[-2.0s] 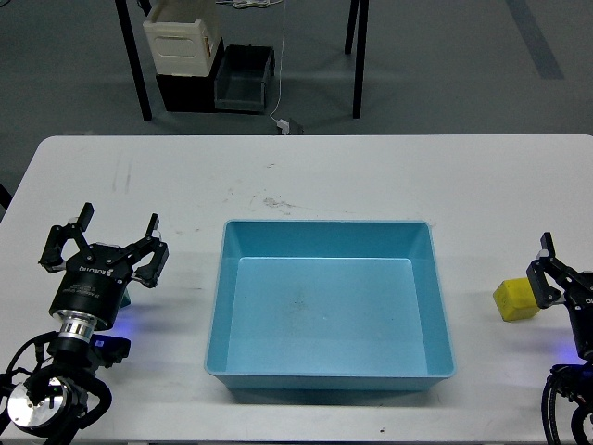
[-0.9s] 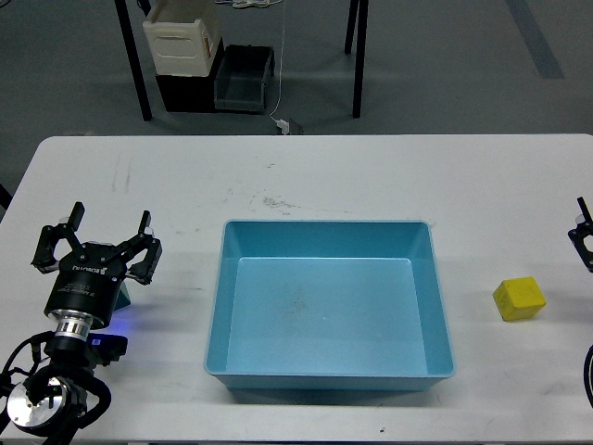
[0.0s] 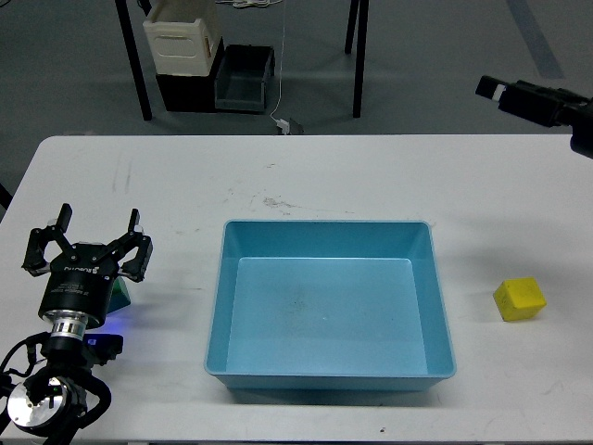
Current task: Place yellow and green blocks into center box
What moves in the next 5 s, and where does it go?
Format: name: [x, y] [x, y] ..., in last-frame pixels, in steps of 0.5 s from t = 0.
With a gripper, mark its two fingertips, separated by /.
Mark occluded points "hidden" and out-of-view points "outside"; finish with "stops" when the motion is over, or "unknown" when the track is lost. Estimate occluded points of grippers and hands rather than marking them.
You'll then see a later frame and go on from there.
yellow block: [519, 299] [519, 299] [519, 299] [519, 299] [519, 299] [519, 299] [517, 303] [516, 305] [512, 307] [509, 310] [509, 274]
left gripper: [66, 205]/[135, 210] [72, 205]/[140, 210] [72, 207]/[140, 211] [72, 209]/[141, 213] [72, 211]/[140, 215] [72, 211]/[140, 216] [72, 213]/[139, 217] stops
right gripper: [479, 86]/[491, 83] [537, 143]/[498, 179] [527, 190]/[496, 230] [516, 237]/[493, 282] [513, 267]/[495, 315] [521, 271]/[505, 320] [528, 277]/[511, 326] [528, 280]/[511, 329] [515, 282]/[499, 326] [510, 285]/[495, 327] [511, 250]/[495, 291]

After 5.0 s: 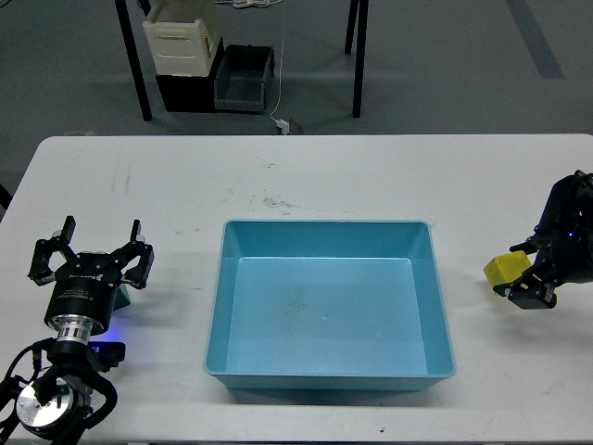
yellow block: [509, 273] [454, 179] [386, 209] [374, 277] [368, 300] [363, 313] stops
left gripper: [70, 217]/[136, 221] [67, 216]/[134, 219] [63, 215]/[130, 218] [60, 214]/[127, 217] [50, 209]/[119, 212] [40, 190]/[111, 198] [15, 100]/[80, 127] [17, 10]/[63, 52] [62, 7]/[77, 47] [125, 161]/[155, 192] [129, 233]/[157, 273]
right gripper: [511, 248]/[495, 289] [457, 152]/[438, 199] [386, 182]/[374, 232] [369, 253]/[365, 301] [361, 261]/[353, 308] [336, 204]/[315, 253] [339, 90]/[311, 131] [427, 8]/[404, 39] [552, 42]/[503, 88] [590, 160]/[568, 173] [591, 196]/[580, 200]

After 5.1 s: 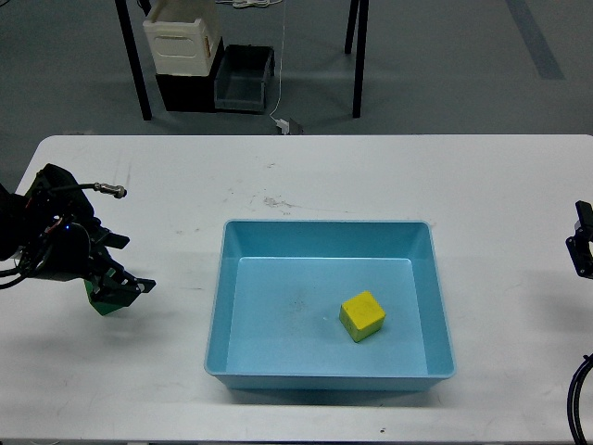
green block: [107, 291] [107, 291] [107, 291] [107, 291] [149, 253] [208, 201] [267, 222] [284, 275] [276, 285] [278, 276] [278, 275]
left gripper: [127, 241]/[154, 284] [109, 249]/[137, 291] [103, 261]/[127, 300] [100, 272]/[119, 306] [140, 235]/[158, 269] [195, 181]/[212, 217] [261, 200]/[270, 240] [288, 251]/[287, 292] [304, 250]/[302, 284] [373, 211]/[380, 219] [162, 38]/[212, 90]
right gripper: [591, 199]/[581, 203] [591, 203]/[580, 207] [591, 203]/[580, 207] [591, 203]/[580, 207] [591, 206]/[581, 209] [591, 208]/[581, 211] [591, 209]/[581, 213] [591, 211]/[579, 215] [591, 206]/[577, 209] [591, 186]/[572, 190] [591, 157]/[565, 157]

